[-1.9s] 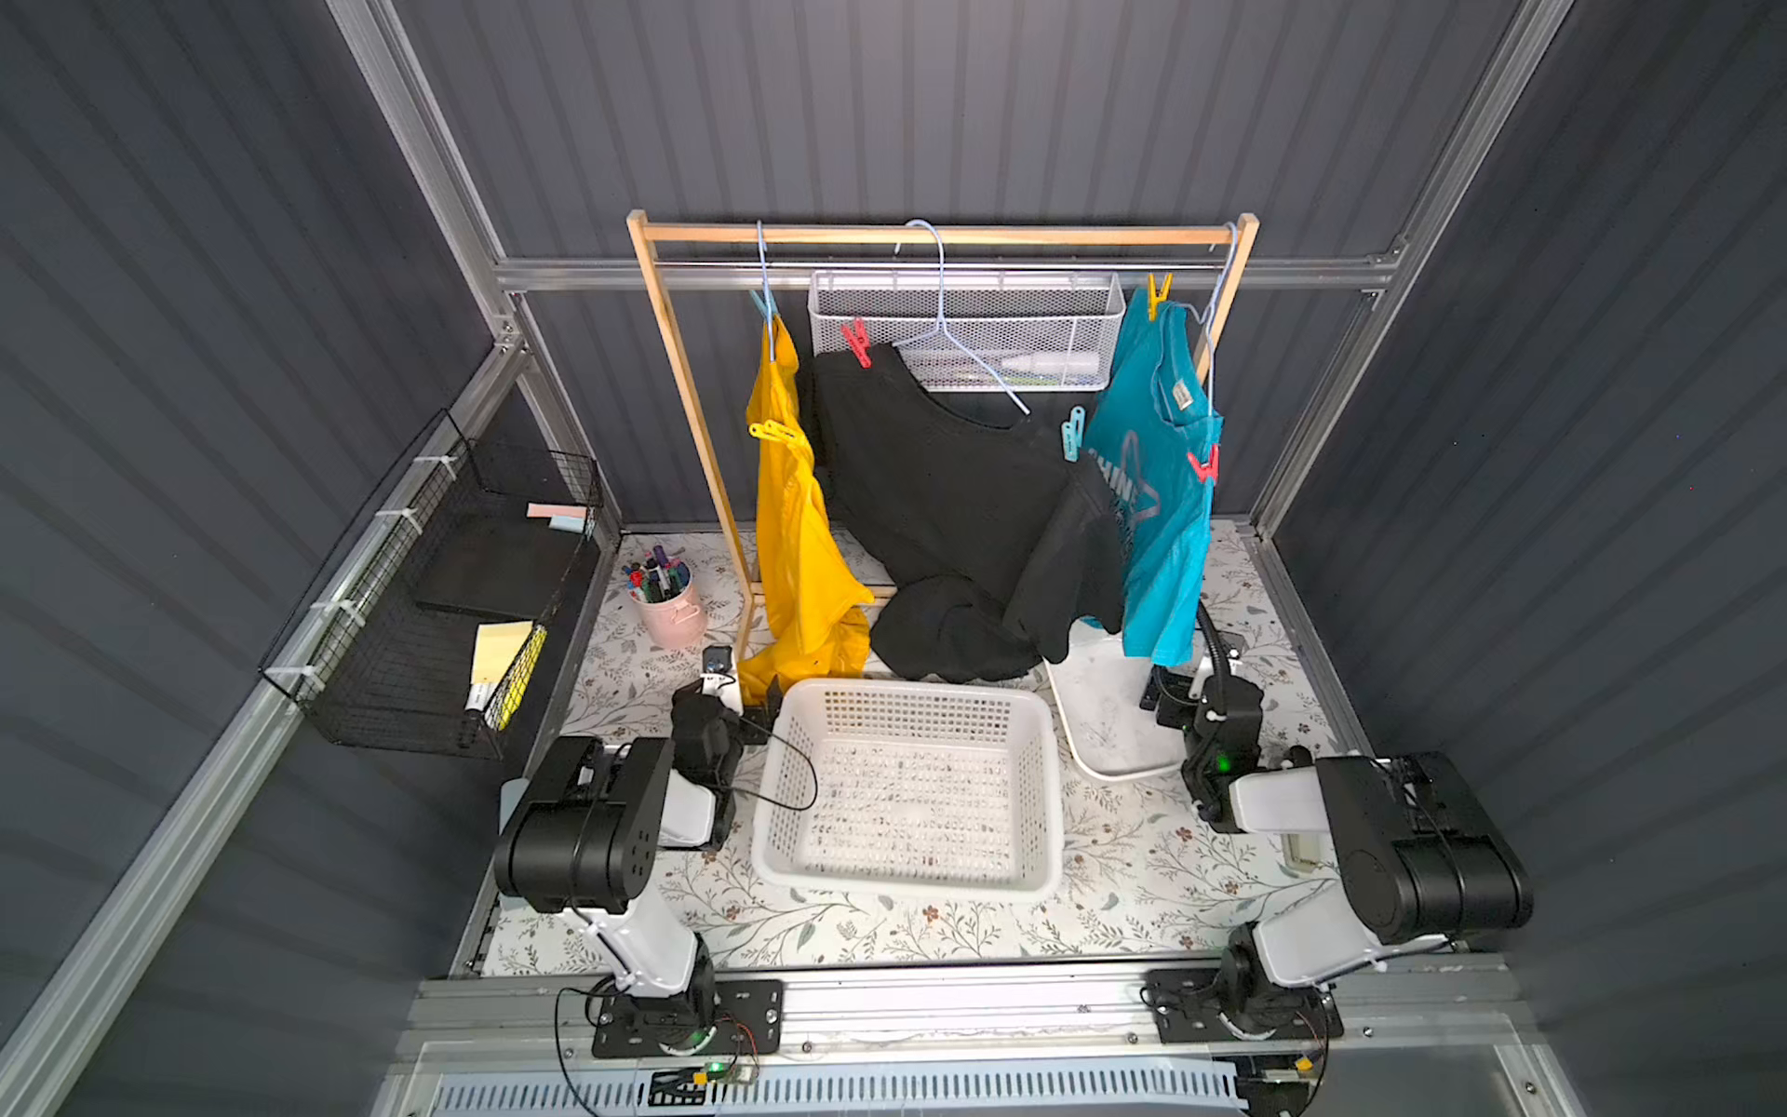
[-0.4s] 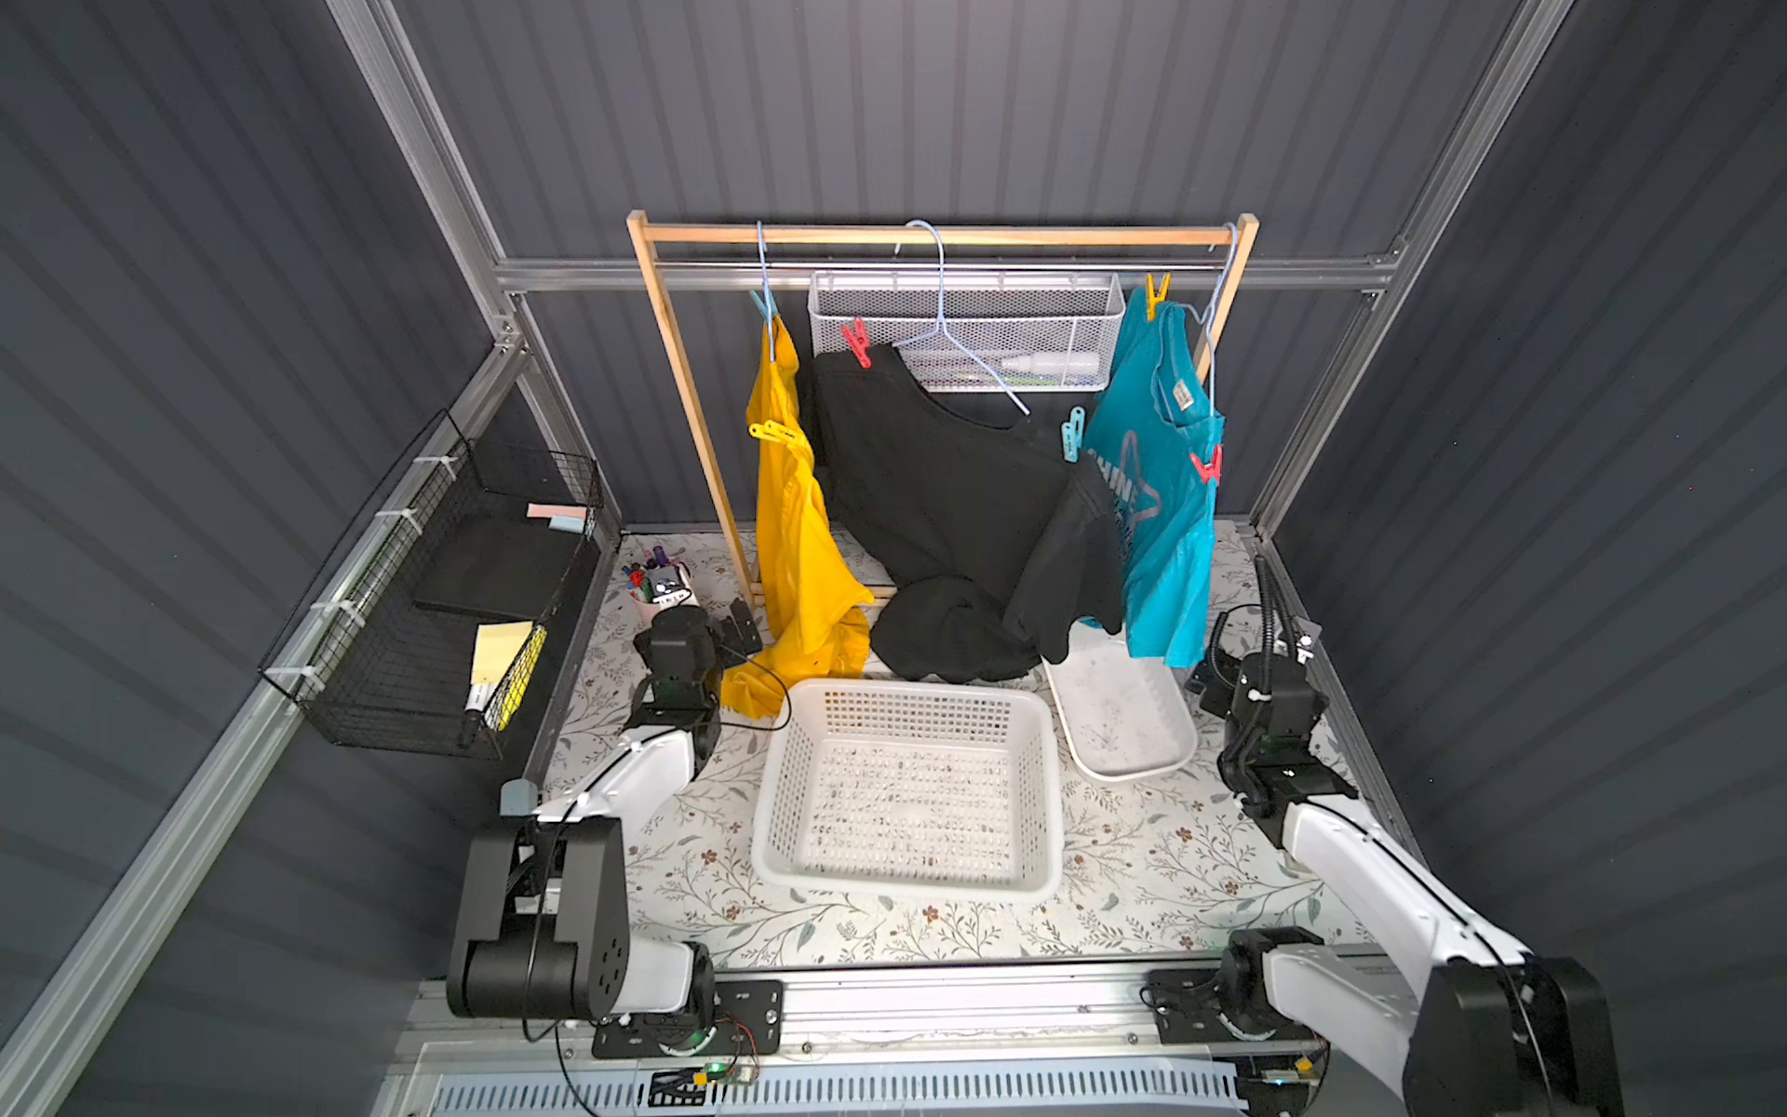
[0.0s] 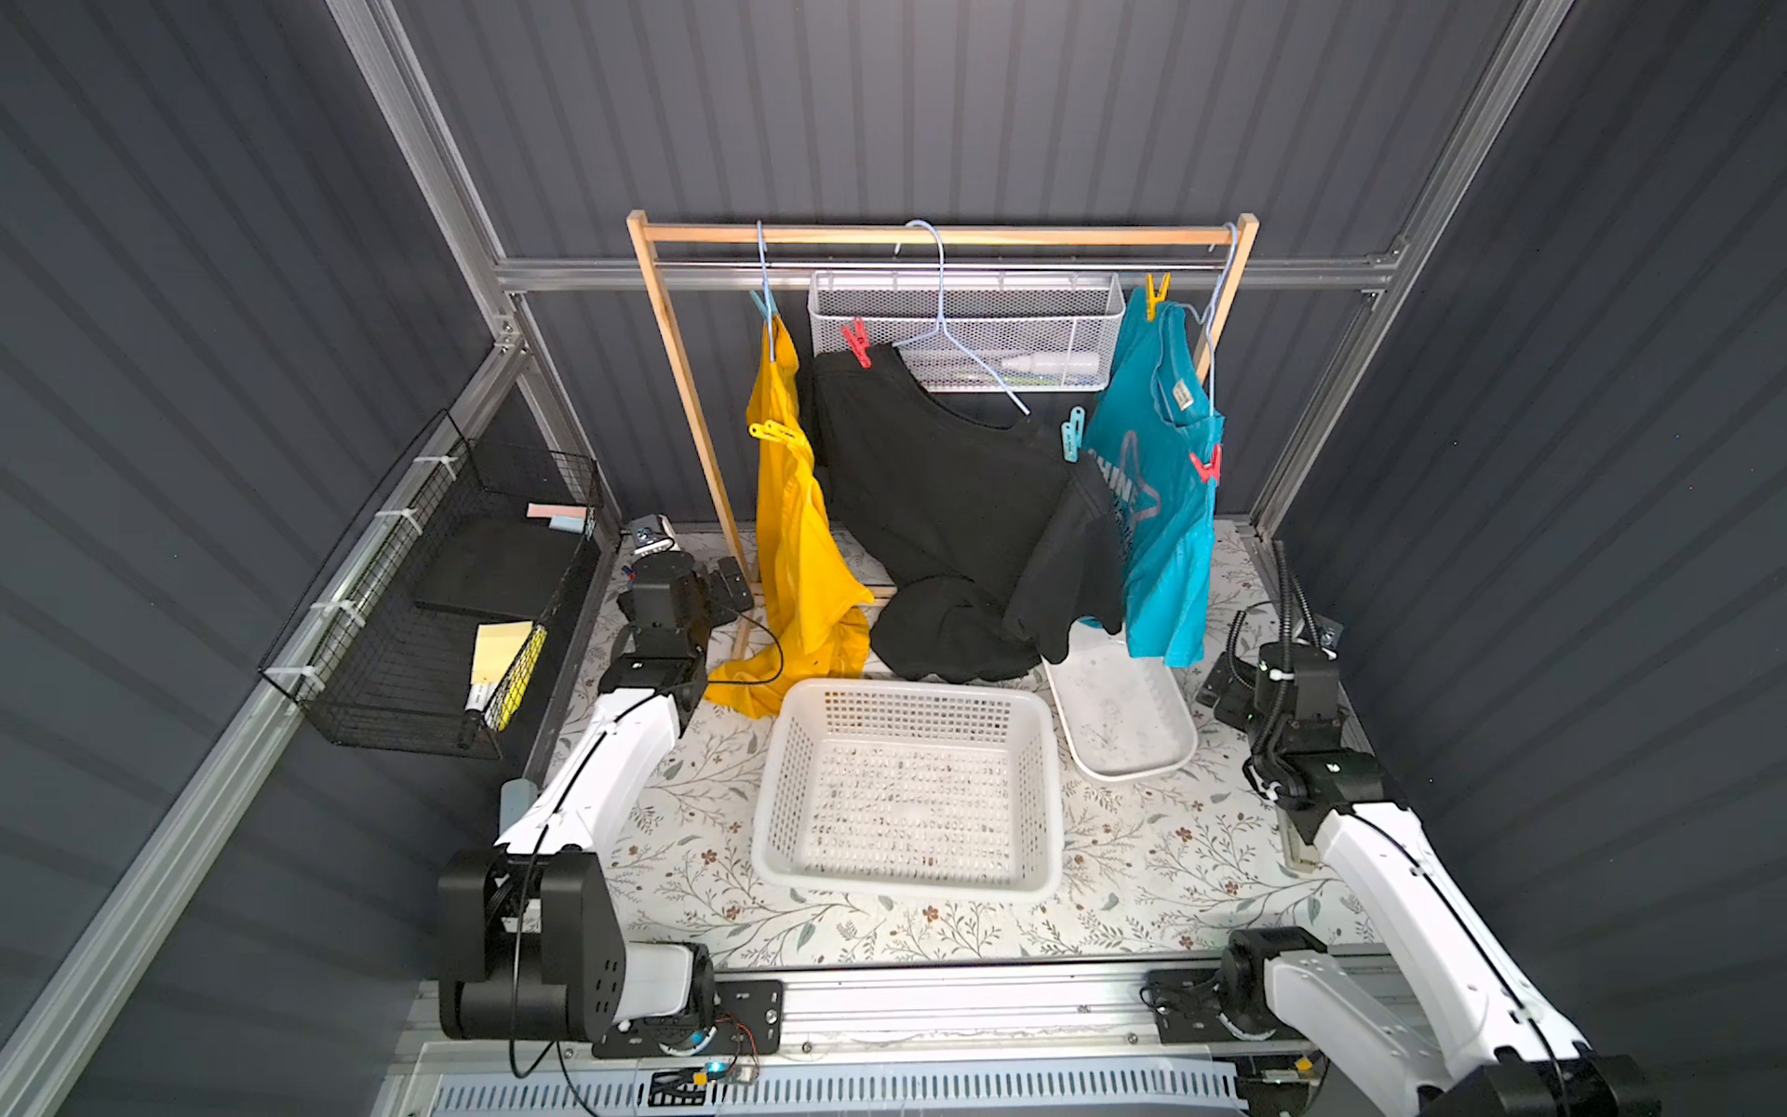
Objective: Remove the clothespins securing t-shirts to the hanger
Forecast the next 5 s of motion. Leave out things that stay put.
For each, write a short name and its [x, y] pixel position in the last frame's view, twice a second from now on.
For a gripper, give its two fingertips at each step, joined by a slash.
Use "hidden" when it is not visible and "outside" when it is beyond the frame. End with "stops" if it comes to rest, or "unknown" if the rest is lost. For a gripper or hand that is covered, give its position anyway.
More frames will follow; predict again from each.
light blue wire hanger: [773, 349] [773, 349] [773, 349] [774, 349] [775, 349] [773, 349] [768, 350] [767, 339] [762, 328] [758, 319] [755, 310]
yellow clothespin: [768, 430] [768, 430] [768, 430] [768, 430] [768, 430] [759, 430] [748, 437] [744, 418] [736, 401] [730, 389] [723, 376]
light blue clothespin: [762, 304] [762, 304] [762, 304] [762, 304] [762, 304] [768, 299] [793, 292] [795, 287] stops
robot's left gripper: [649, 576]/[719, 552] [678, 560]/[749, 547] [691, 549]/[764, 544] [715, 497]/[784, 498] [774, 475]/[834, 478] [765, 468]/[809, 465] [765, 465]/[769, 464] [761, 442]/[765, 441] [754, 430]/[759, 429] [746, 409]/[751, 409] [739, 394]/[744, 394]
robot's right gripper: [1225, 665]/[1303, 702] [1229, 663]/[1310, 699] [1222, 670]/[1302, 696] [1211, 686]/[1291, 703] [1211, 689]/[1291, 707] [1217, 688]/[1297, 707] [1220, 691]/[1301, 710] stops

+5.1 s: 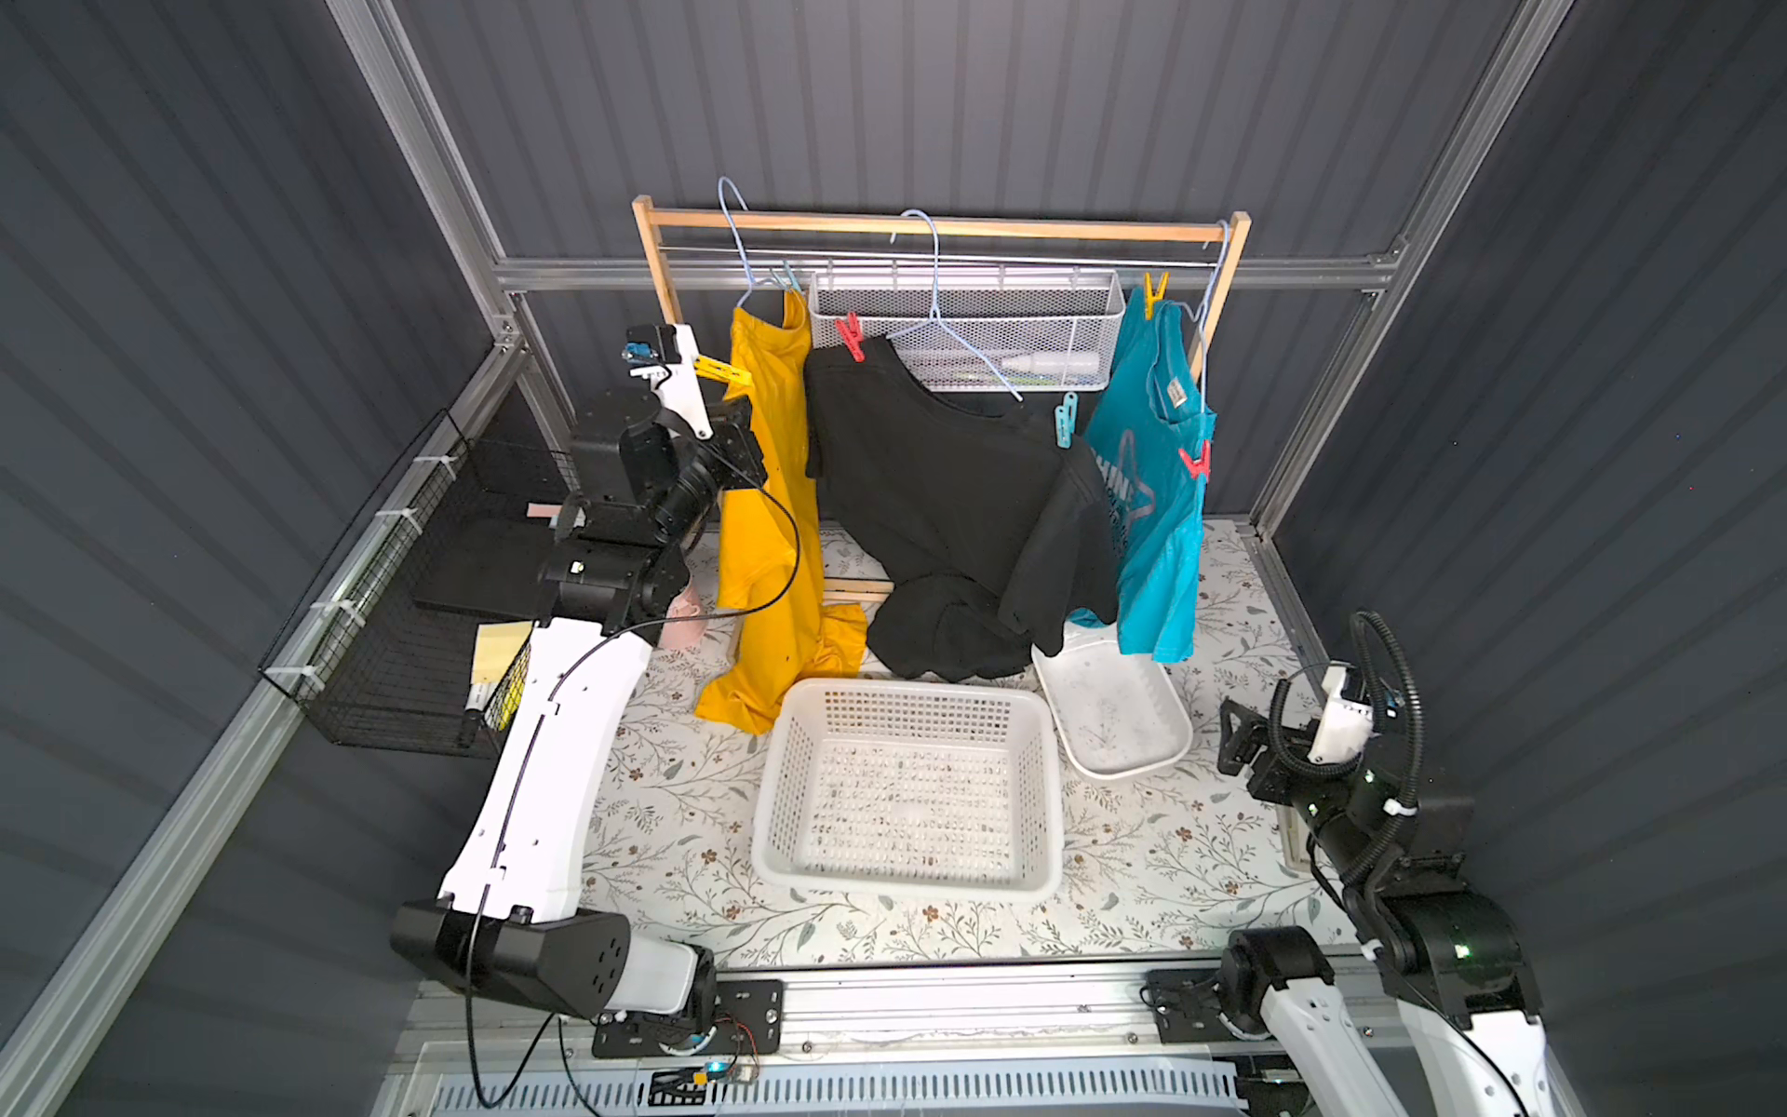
yellow t-shirt: [773, 525] [765, 508] [765, 508] [771, 518] [768, 524] [763, 535] [757, 546] [774, 519] [832, 451] [866, 561] [885, 658]
light blue wire hanger: [754, 307] [732, 279] [729, 299] [742, 331] [738, 349] [735, 369] [731, 390] [740, 363] [752, 241] [783, 371] [841, 497]
yellow clothespin: [720, 371] [695, 363] [692, 394] [709, 425] [703, 448] [686, 474] [669, 499] [646, 491] [590, 451] [600, 569] [670, 641]
light blue clothespin: [787, 274] [768, 232] [771, 232] [795, 263] [794, 274] [797, 290] [800, 306] [833, 265] [905, 93] [959, 221] [996, 386]
robot's left gripper: [737, 394]/[742, 393] [718, 390]/[724, 390] [715, 422]/[720, 422] [723, 444]/[727, 445] [716, 487]/[720, 488] [676, 497]/[679, 497] [665, 555]/[669, 555] [684, 543]/[688, 543] [660, 514]/[664, 516] [661, 633]/[665, 636] [724, 737]/[727, 739]

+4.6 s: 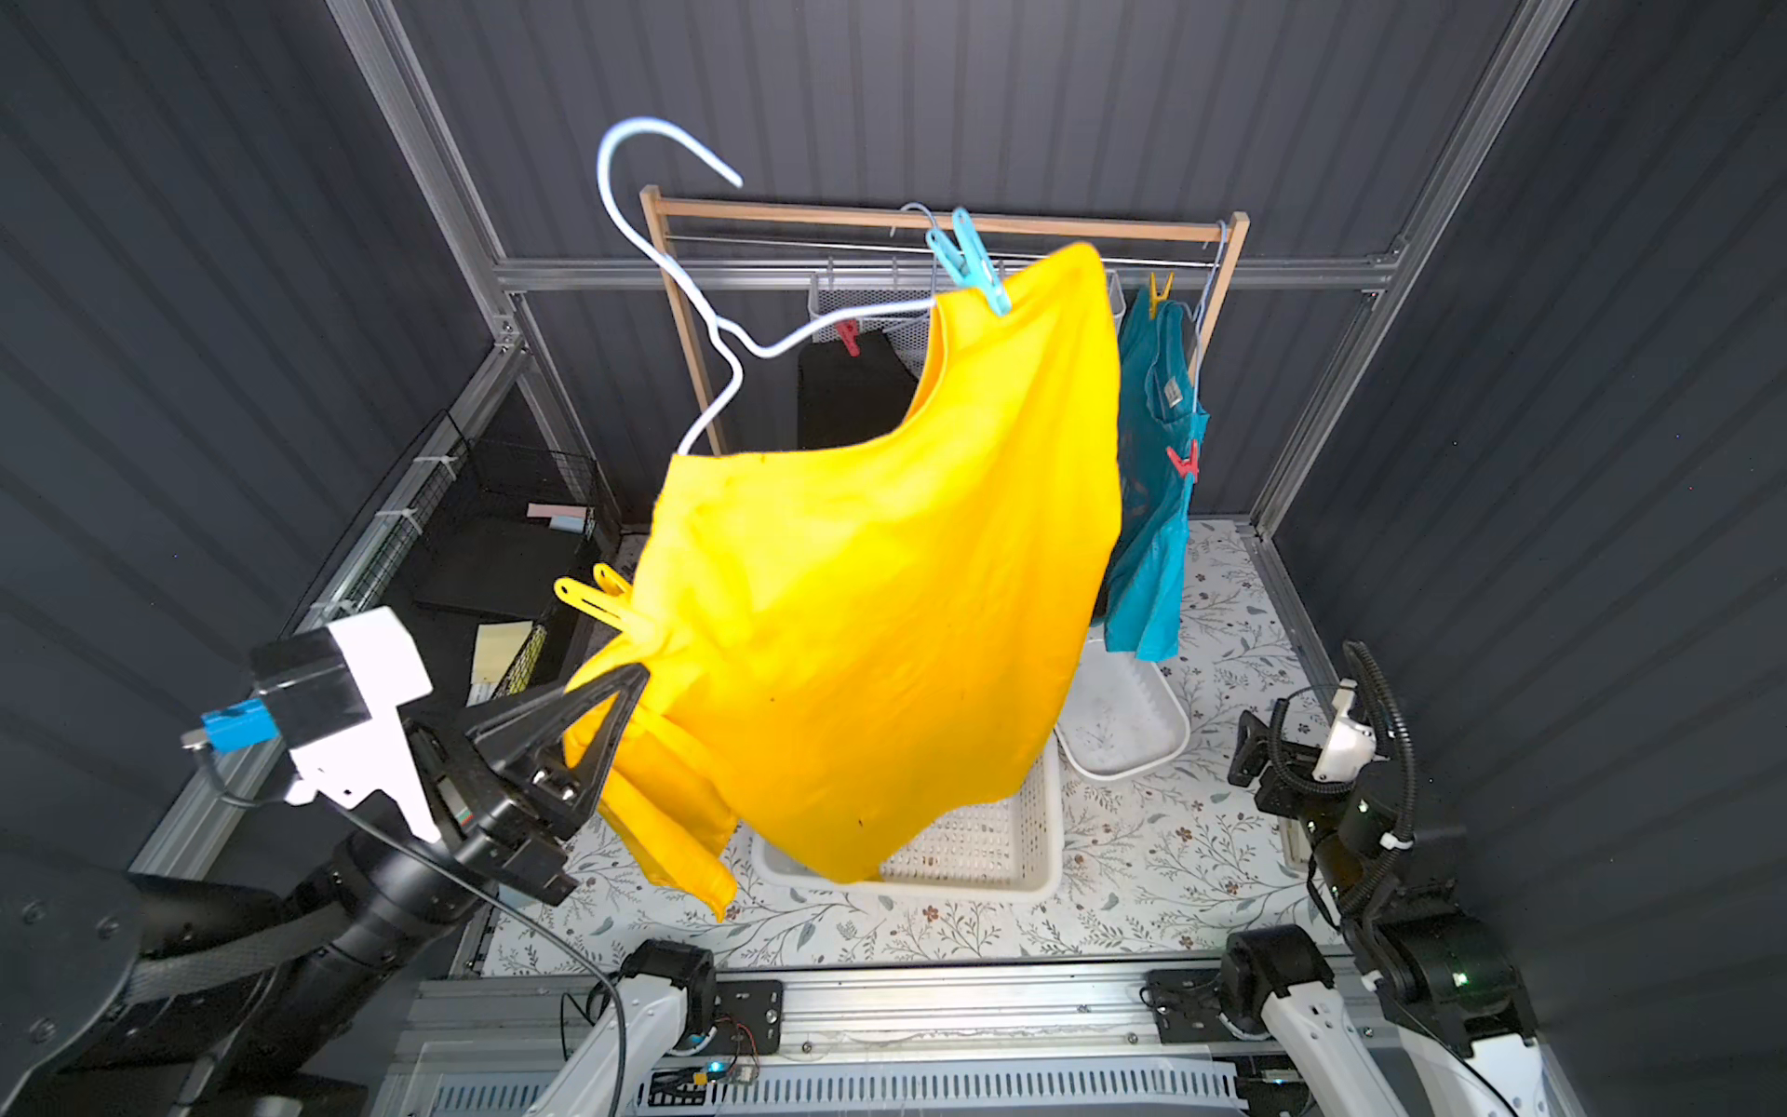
yellow t-shirt: [871, 592] [889, 675] [906, 757] [921, 790] [924, 785] [919, 790] [919, 794] [919, 797] [916, 805] stops
light blue wire hanger: [790, 410] [854, 519] [918, 627] [961, 670] [966, 665] [961, 673] [964, 675] [968, 678] [981, 691] [989, 701] [997, 709]
yellow clothespin: [606, 600] [686, 652] [766, 703] [821, 709] [832, 693] [838, 704] [837, 704] [835, 704] [843, 712] [848, 717] [857, 727]
light blue clothespin: [969, 262] [1003, 417] [1036, 572] [1067, 642] [1061, 637] [1053, 639] hidden hidden hidden hidden hidden
robot's left gripper: [671, 675]/[675, 678] [736, 740]/[740, 742] [788, 770]/[791, 773] [817, 746]/[819, 749] [826, 726]/[827, 729] [830, 733]/[832, 736] [836, 734]/[838, 736] [831, 729]/[838, 739] [824, 706]/[865, 775] [847, 676]/[880, 723] [872, 695]/[885, 747]
robot's right gripper: [1245, 714]/[1336, 736] [1239, 714]/[1329, 734] [1189, 716]/[1270, 723] [1157, 690]/[1221, 674] [1107, 700]/[1156, 669] [1019, 697]/[1067, 654] [935, 632]/[978, 604] [939, 618]/[946, 614] [956, 637]/[960, 634] [965, 658]/[969, 655] [975, 662]/[979, 658]

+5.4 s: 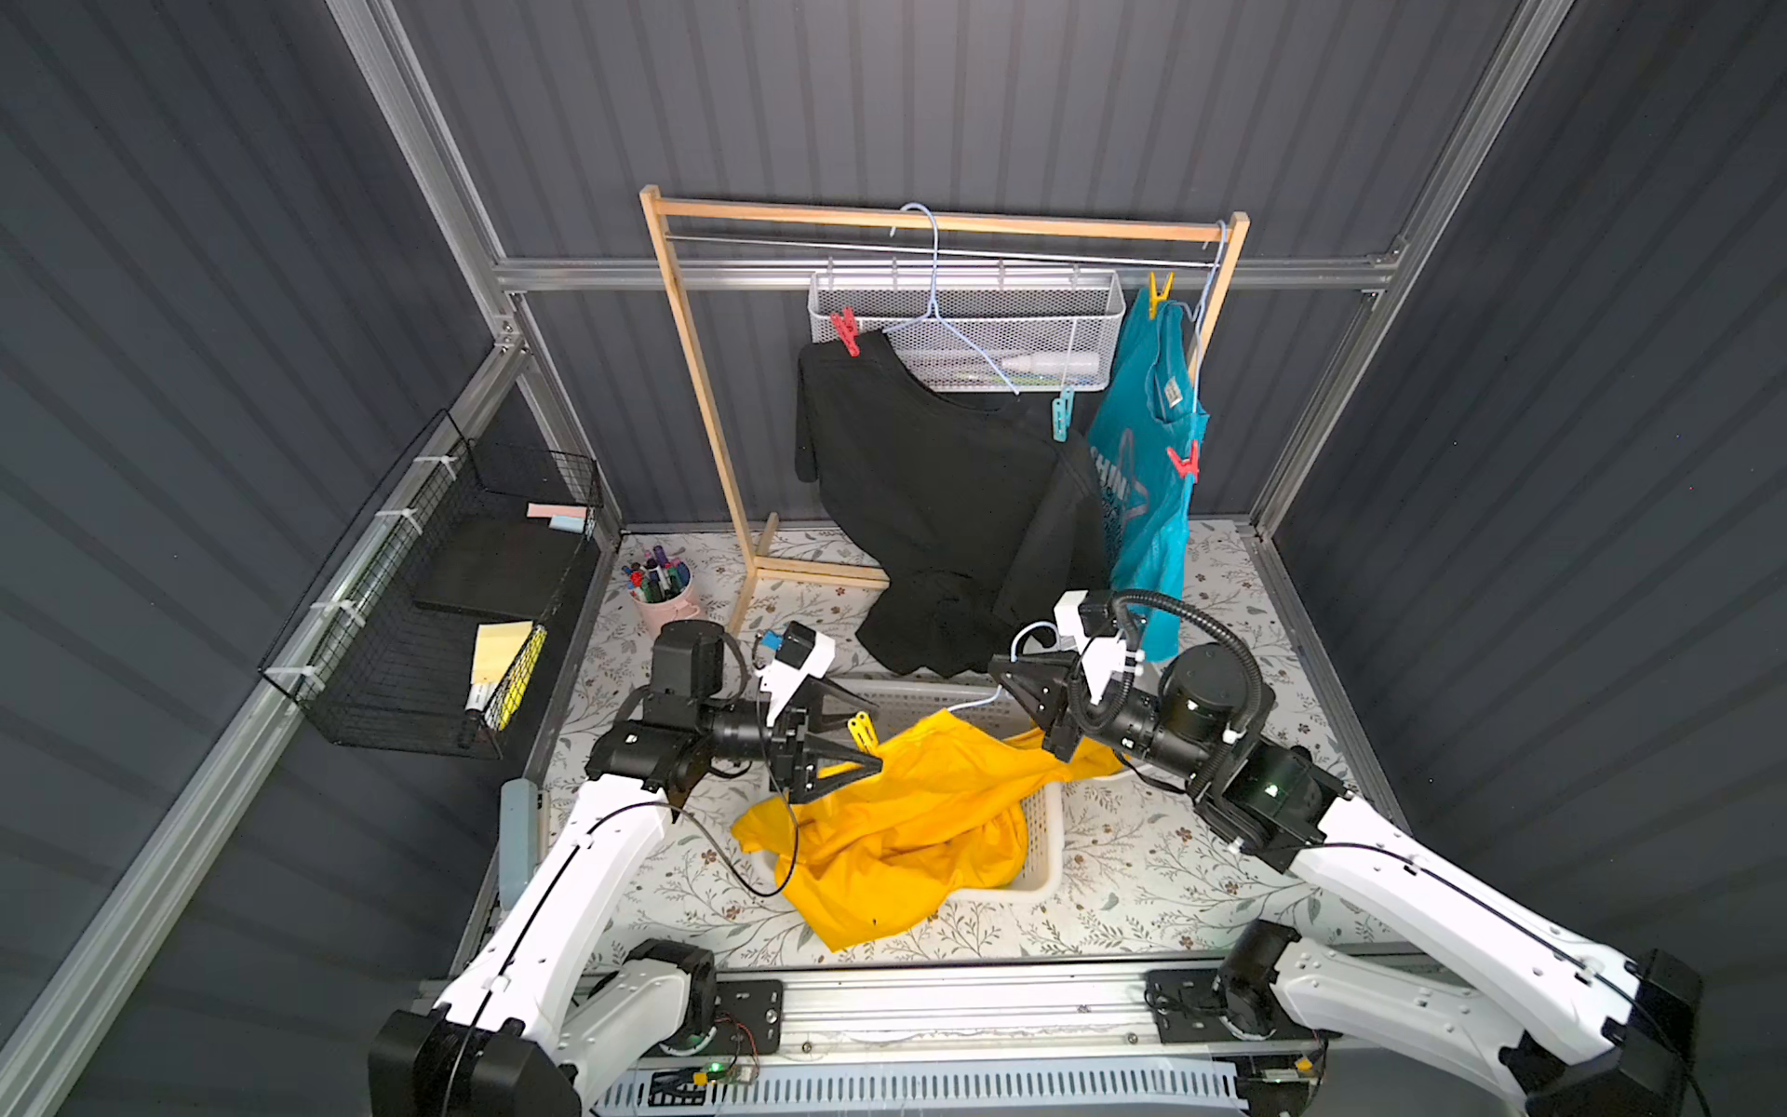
yellow t-shirt: [913, 818] [913, 818] [911, 820] [912, 815] [906, 813] [897, 815] [891, 824] stops
light blue wire hanger: [1002, 715] [1005, 717] [997, 720] [990, 713] [970, 707] [943, 708] [917, 726] [892, 744] [870, 757] [854, 757] [852, 757]
yellow clothespin: [863, 734] [865, 732] [862, 732] [851, 717] [835, 696] [820, 681] [807, 679] [794, 677] [788, 672] [806, 658] [841, 652]
robot's left gripper: [877, 712]/[881, 765] [881, 733]/[879, 761] [880, 738]/[878, 753] [875, 728]/[876, 740] [856, 692]/[861, 706] [817, 664]/[827, 674] [784, 652]/[797, 661] [779, 659]/[791, 669] [802, 665]/[813, 676] [813, 646]/[824, 657] [842, 637]/[850, 646]
robot's right gripper: [990, 667]/[993, 663] [994, 671]/[998, 666] [988, 673]/[991, 668] [977, 670]/[980, 666] [945, 682]/[948, 677] [905, 659]/[908, 654] [837, 686]/[840, 680] [850, 721]/[853, 716] [832, 732]/[850, 710] [880, 717]/[926, 677] [1002, 711]/[1065, 666]

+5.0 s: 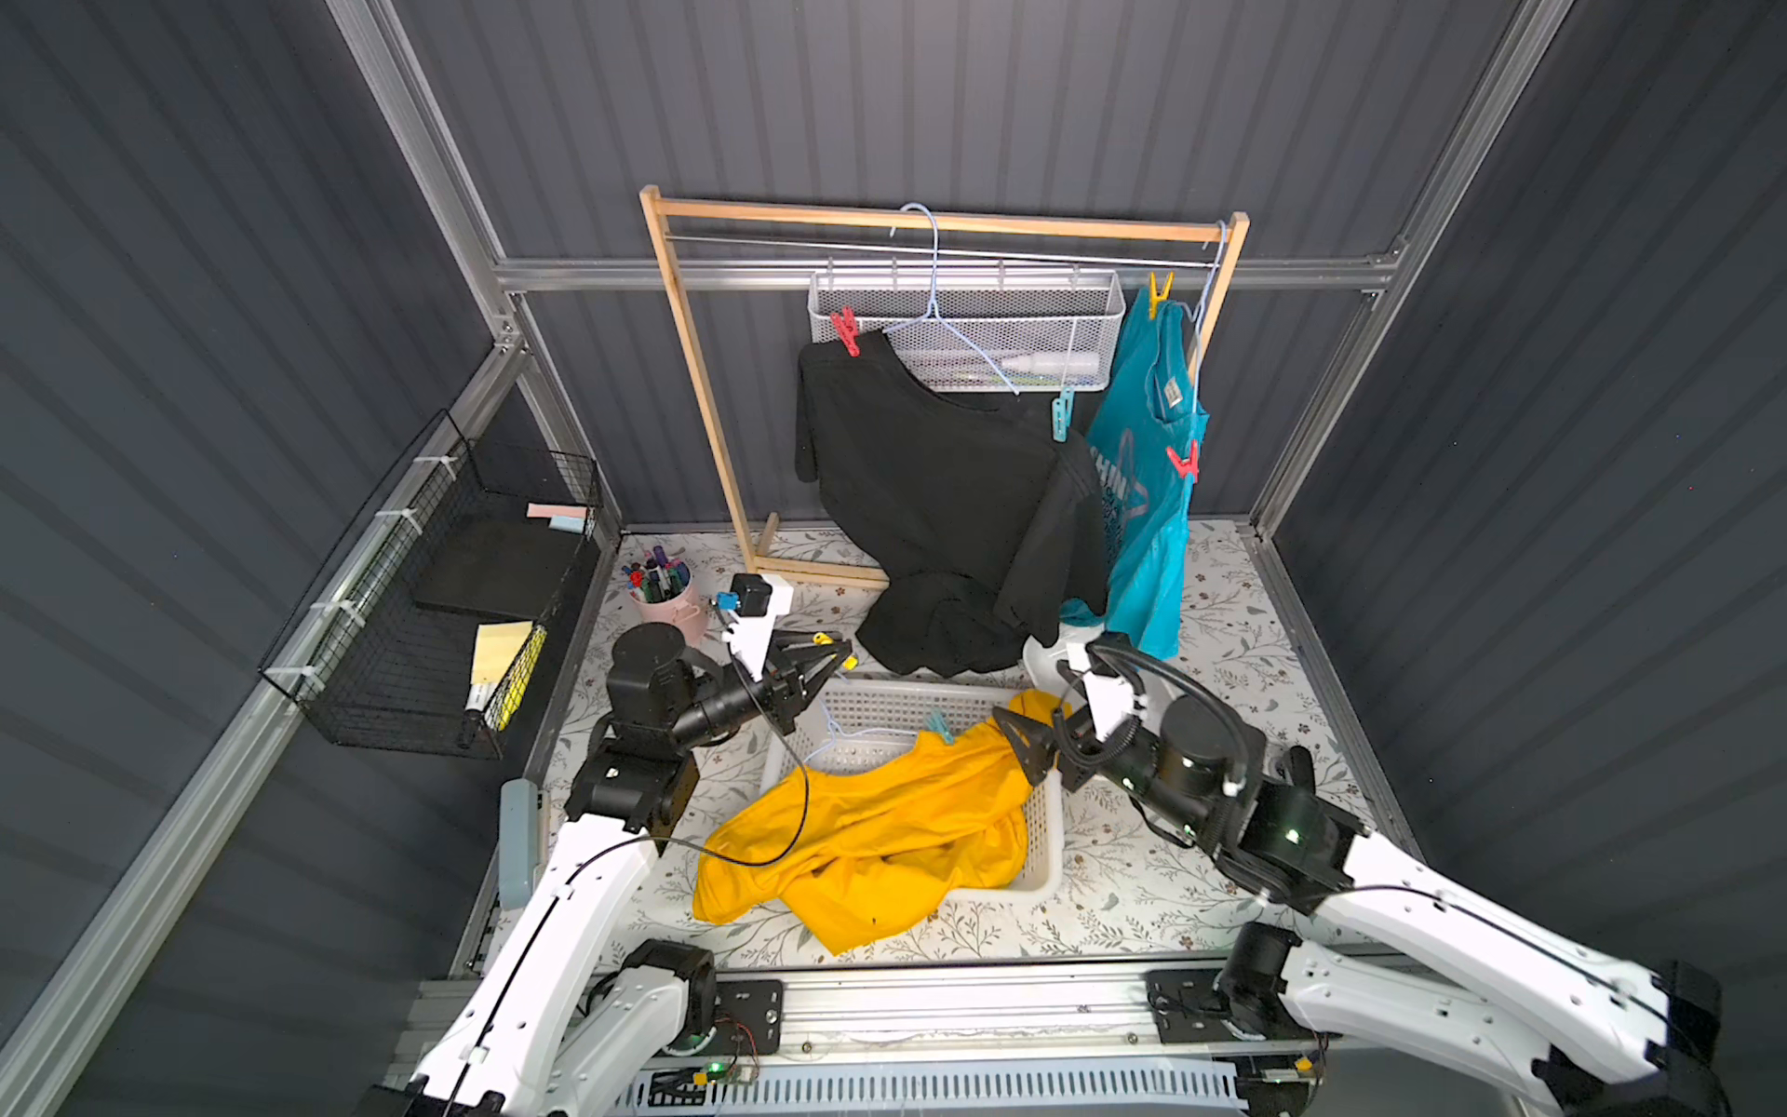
yellow clothespin: [835, 651] [933, 670] [1063, 684] [1107, 696] [1092, 757] stops
robot's left gripper: [841, 638]/[849, 646] [926, 652]/[932, 660] [1073, 662]/[1079, 670] [1106, 652]/[1123, 666] [1066, 649]/[1113, 681] [1001, 664]/[1054, 703] [905, 626]/[977, 638] [818, 658]/[887, 646] [797, 696]/[861, 671] [821, 698]/[857, 681] [842, 682]/[847, 680]
robot's right gripper: [993, 710]/[1055, 666] [1122, 725]/[1196, 689] [1212, 721]/[1292, 708] [1232, 723]/[1312, 721] [1234, 723]/[1314, 722] [1228, 720]/[1310, 720] stops

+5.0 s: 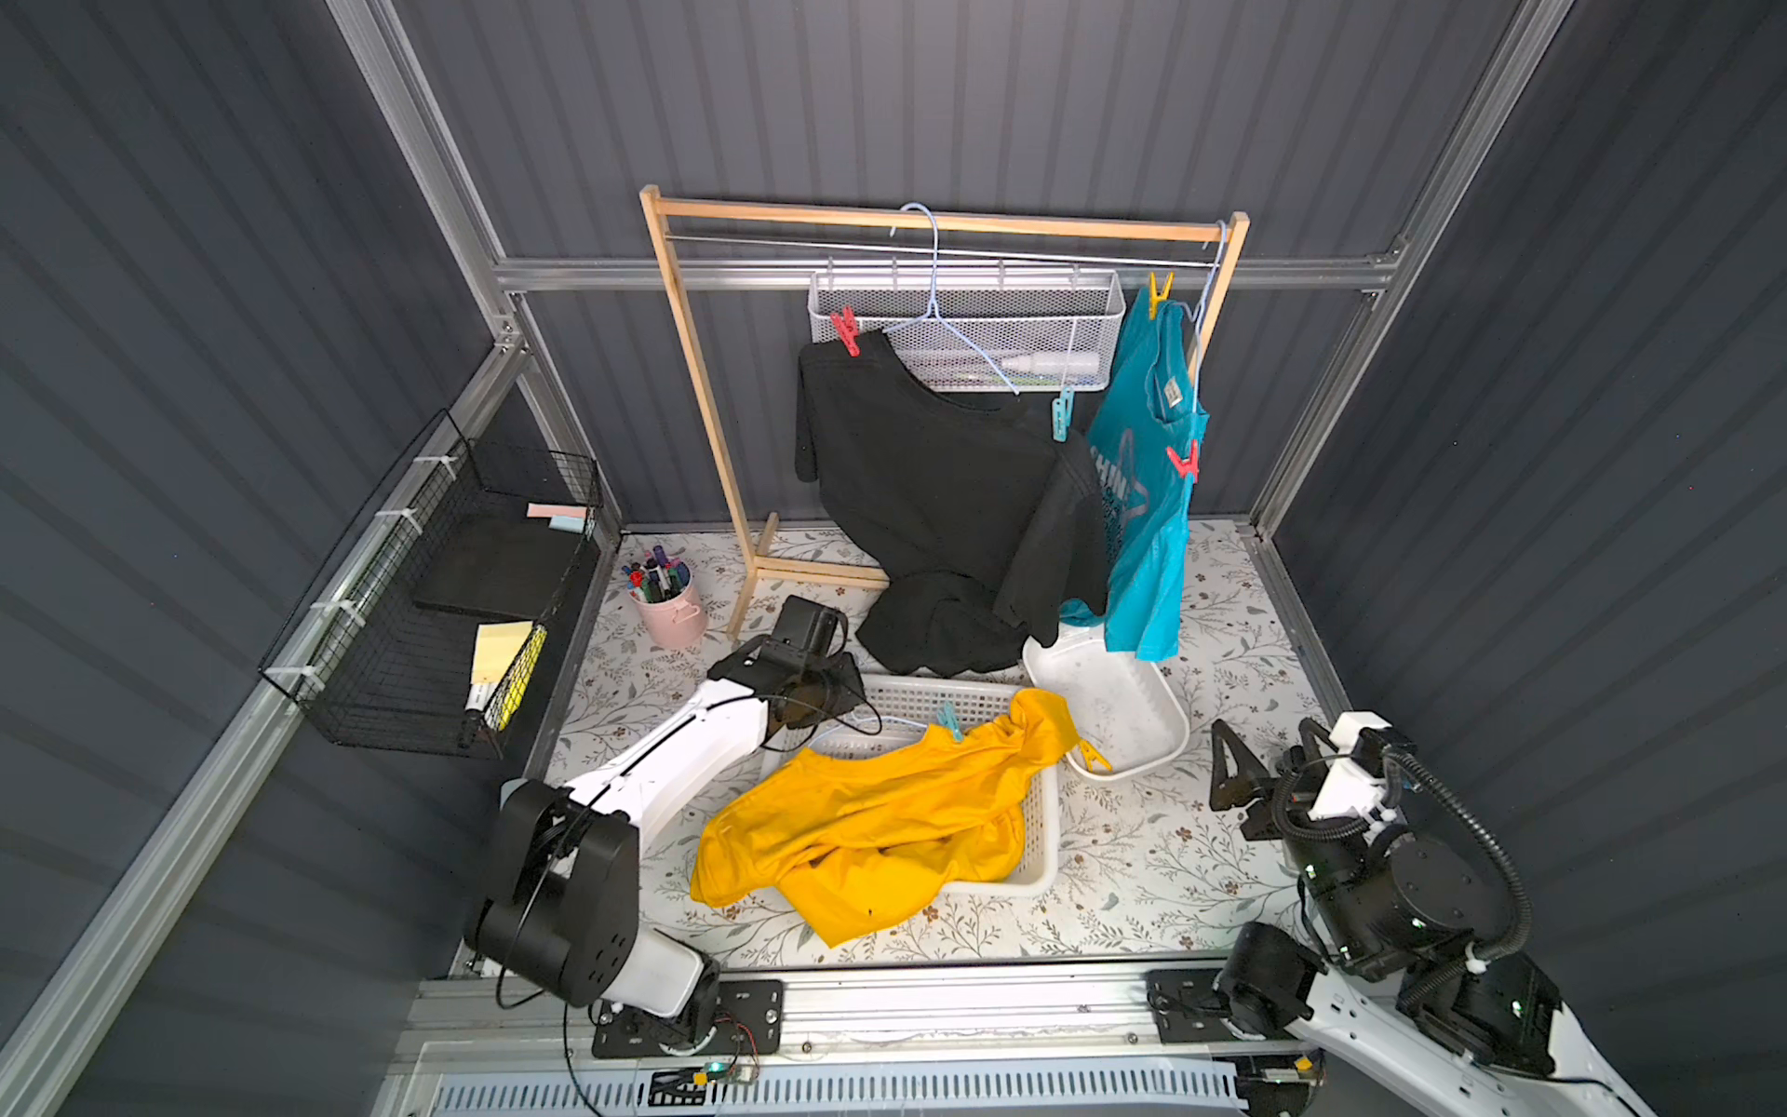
light blue wire hanger: [852, 743] [860, 723] [872, 720] [882, 720] [877, 765] stops
light blue clothespin: [949, 723] [958, 732] [970, 736] [983, 743] [974, 774] [977, 785] [977, 792] [978, 795] [979, 797] [980, 799] hidden
robot's left gripper: [842, 682]/[847, 680] [868, 666]/[871, 666] [914, 663]/[916, 664] [926, 676]/[927, 678] [913, 734]/[913, 738] [914, 746]/[914, 750] stops
robot's right gripper: [1216, 720]/[1300, 720] [1203, 721]/[1287, 717] [1143, 738]/[1218, 706] [1073, 816]/[1117, 730] [1035, 870]/[1033, 770] [1017, 843]/[1011, 750] [992, 824]/[987, 748] [982, 824]/[975, 771] [981, 810]/[978, 783] [989, 796]/[989, 788] [1028, 747]/[1032, 736]

